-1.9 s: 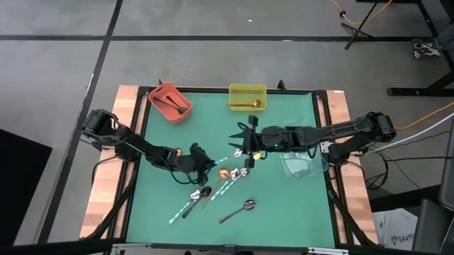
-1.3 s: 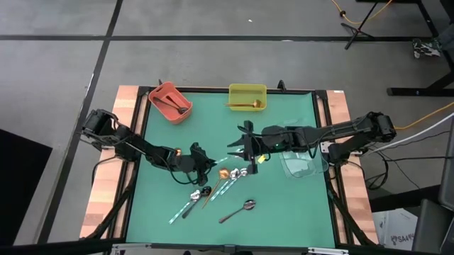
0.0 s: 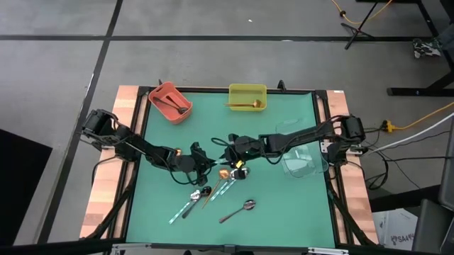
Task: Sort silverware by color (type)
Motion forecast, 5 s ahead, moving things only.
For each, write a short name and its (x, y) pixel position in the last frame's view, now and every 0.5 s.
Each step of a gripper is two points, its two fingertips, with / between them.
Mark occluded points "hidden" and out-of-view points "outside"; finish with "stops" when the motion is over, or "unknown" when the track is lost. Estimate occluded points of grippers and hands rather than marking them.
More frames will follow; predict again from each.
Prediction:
silver spoon with pale green handle: (223, 159) (222, 160) (222, 160) (222, 160) (222, 160) (222, 160) (224, 159) (246, 147) (266, 135) (284, 139) (295, 145)
robot's right gripper: (221, 164)/(220, 159) (222, 163)/(221, 159) (223, 164)/(223, 159) (223, 161)/(223, 161) (223, 160)/(223, 160) (225, 159)/(225, 159) (231, 157)/(231, 157) (243, 147)/(243, 147) (264, 134)/(264, 134) (280, 135)/(280, 135) (291, 140)/(291, 140)

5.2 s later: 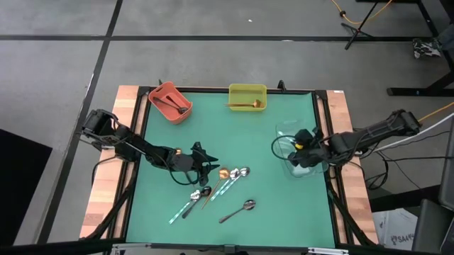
silver spoon with pale green handle: (299, 147) (298, 148) (296, 148) (296, 147) (296, 147) (296, 147) (296, 147) (297, 147) (291, 151) stops
robot's right gripper: (293, 142)/(293, 142) (295, 144)/(295, 144) (294, 146)/(295, 146) (294, 146)/(295, 146) (294, 146)/(295, 146) (294, 147)/(295, 146) (293, 148)/(296, 145) (293, 149)/(296, 147) (293, 148)/(296, 145) (282, 143)/(285, 139) (264, 143)/(266, 138)

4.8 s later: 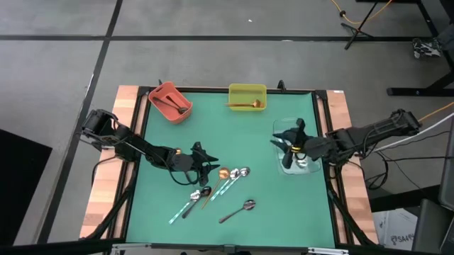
robot's left gripper: (219, 160)/(220, 165) (221, 160)/(222, 165) (216, 162)/(217, 167) (213, 169)/(213, 175) (209, 176)/(209, 181) stops
robot's right gripper: (271, 141)/(273, 136) (254, 152)/(255, 146) (237, 160)/(237, 154) (221, 172)/(219, 166) (234, 178)/(232, 173) (238, 185)/(236, 180) (236, 185)/(234, 180) (234, 187)/(232, 183) stops

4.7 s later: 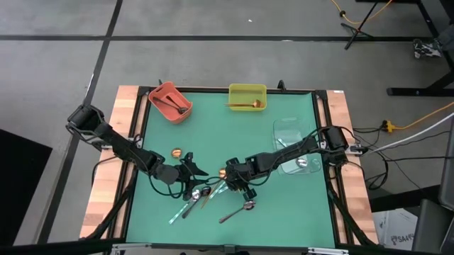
silver spoon with pale green handle: (234, 181) (236, 178) (237, 174) (238, 171) (247, 155) (267, 137) (284, 129) (295, 130) (295, 139) (293, 145) (292, 150)
robot's right gripper: (233, 186)/(233, 185) (233, 185)/(233, 185) (232, 182)/(232, 182) (237, 170)/(236, 170) (244, 157)/(244, 156) (264, 137)/(264, 137) (282, 126)/(282, 126) (294, 125)/(295, 125) (294, 134)/(294, 133) (291, 140)/(291, 140) (291, 146)/(291, 146)

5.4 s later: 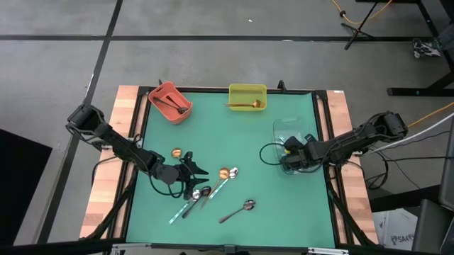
robot's left gripper: (209, 174)/(209, 180) (209, 174)/(209, 180) (209, 174)/(209, 180) (209, 173)/(209, 179) (209, 173)/(210, 179) (208, 168)/(208, 173) (196, 164)/(197, 167) (178, 164)/(180, 166) (177, 162)/(180, 164) (180, 166)/(183, 167) (182, 167)/(185, 168)
robot's right gripper: (291, 148)/(291, 148) (291, 148)/(291, 148) (290, 148)/(291, 148) (289, 149)/(292, 147) (290, 149)/(293, 146) (291, 146)/(294, 143) (284, 144)/(286, 141) (275, 146)/(278, 142) (262, 147)/(264, 143) (256, 147)/(258, 143) (256, 147)/(258, 143)

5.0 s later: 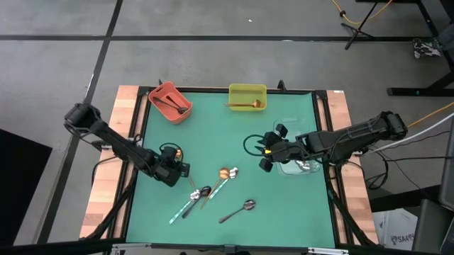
gold spoon: (185, 167) (185, 167) (186, 166) (186, 166) (185, 164) (201, 159) (208, 157) (212, 158) (212, 159) (214, 161) (214, 163)
robot's left gripper: (182, 167)/(185, 168) (184, 166)/(187, 166) (184, 164)/(187, 164) (184, 163)/(187, 164) (188, 161)/(189, 161) (203, 159)/(203, 159) (211, 156)/(211, 156) (215, 157)/(215, 157) (215, 157)/(215, 158) stops
robot's right gripper: (256, 147)/(258, 143) (256, 147)/(258, 143) (256, 147)/(258, 143) (256, 147)/(258, 143) (256, 147)/(258, 143) (245, 149)/(246, 144) (234, 153)/(234, 148) (226, 157)/(225, 153) (220, 157)/(219, 153) stops

